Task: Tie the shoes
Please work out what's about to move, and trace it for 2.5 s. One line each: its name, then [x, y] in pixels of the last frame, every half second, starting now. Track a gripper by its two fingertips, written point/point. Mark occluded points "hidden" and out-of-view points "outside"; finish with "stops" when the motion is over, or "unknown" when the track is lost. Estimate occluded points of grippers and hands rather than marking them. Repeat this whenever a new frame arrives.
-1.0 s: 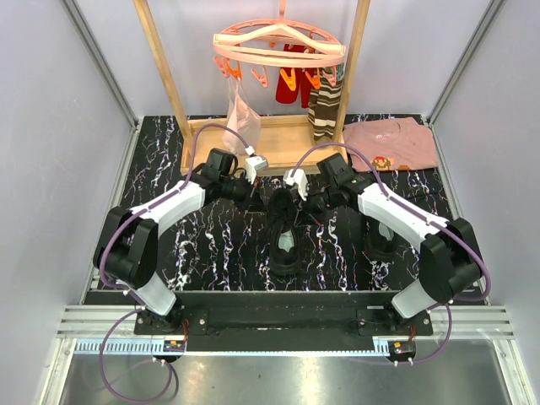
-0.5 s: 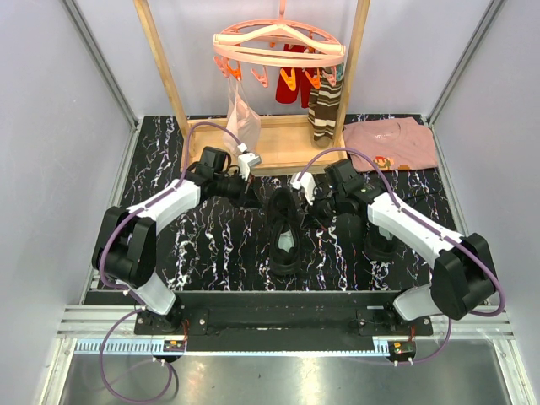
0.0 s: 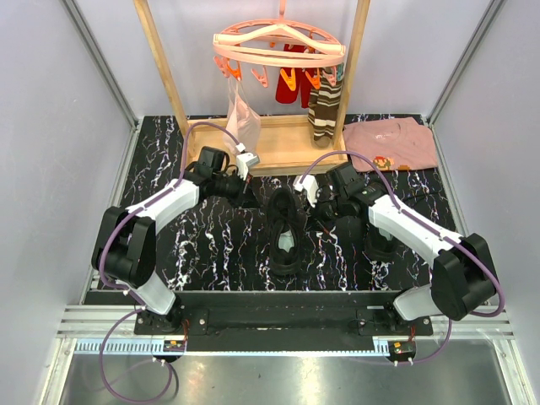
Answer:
robot's left gripper: [260, 206]/[260, 206] [258, 206]/[258, 206] [258, 207]/[258, 207] [257, 193]/[267, 204] [194, 171]/[217, 179] [181, 218]/[206, 221]
robot's right gripper: [306, 229]/[306, 229] [309, 231]/[309, 231] [310, 231]/[310, 231] [298, 224]/[308, 204] [336, 184]/[359, 174] [353, 209]/[377, 207]

